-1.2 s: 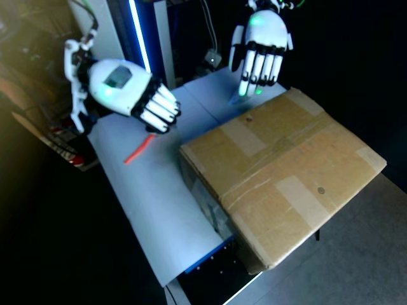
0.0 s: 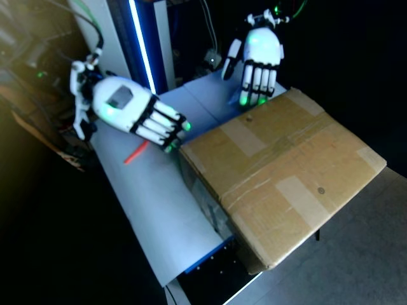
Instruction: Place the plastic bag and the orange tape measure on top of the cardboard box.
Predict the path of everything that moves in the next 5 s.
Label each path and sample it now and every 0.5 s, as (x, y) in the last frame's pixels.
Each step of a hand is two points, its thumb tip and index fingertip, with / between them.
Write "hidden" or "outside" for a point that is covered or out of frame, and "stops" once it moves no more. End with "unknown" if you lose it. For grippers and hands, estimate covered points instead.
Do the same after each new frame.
orange tape measure: (158, 128) (159, 128) (160, 128) (160, 131) (161, 132) (159, 126) (160, 117) (161, 108) (167, 103) (194, 116) (217, 128)
blue and clear plastic bag: (244, 97) (244, 97) (244, 97) (250, 99) (255, 99) (261, 88) (273, 73) (285, 58) (297, 49) (307, 65) (313, 83)
left robot hand: (148, 107)/(188, 126) (153, 112)/(188, 134) (158, 116)/(187, 140) (162, 120)/(180, 138) (164, 122)/(179, 137) (165, 114)/(181, 126) (168, 104)/(186, 117) (171, 94)/(192, 108) (179, 88)/(204, 104) (208, 100)/(237, 115) (231, 111)/(262, 125)
right robot hand: (225, 78)/(244, 104) (226, 83)/(244, 108) (228, 89)/(244, 111) (238, 95)/(248, 111) (244, 97)/(251, 110) (250, 87)/(257, 98) (260, 71)/(266, 83) (271, 56)/(276, 68) (281, 46)/(287, 59) (292, 61)/(300, 74) (296, 76)/(307, 92)

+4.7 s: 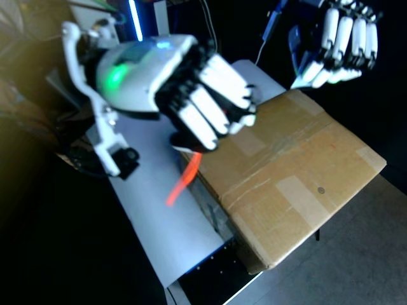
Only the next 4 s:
orange tape measure: (205, 121) (225, 132) (245, 143) (263, 154) (273, 163) (279, 168) stops
blue and clear plastic bag: (312, 72) (314, 91) (317, 110) (319, 128) (316, 138) (314, 145) stops
left robot hand: (219, 105)/(251, 119) (239, 115)/(269, 128) (259, 124)/(288, 137) (276, 132)/(305, 143) (280, 131)/(315, 139) (280, 120)/(319, 130) (268, 100)/(304, 115) (248, 89)/(284, 108) (230, 78)/(266, 94)
right robot hand: (296, 67)/(305, 80) (297, 82)/(308, 101) (297, 97)/(311, 121) (296, 109)/(314, 139) (291, 106)/(317, 143) (286, 98)/(319, 137) (284, 81)/(321, 120) (285, 82)/(325, 108) (284, 85)/(331, 91)

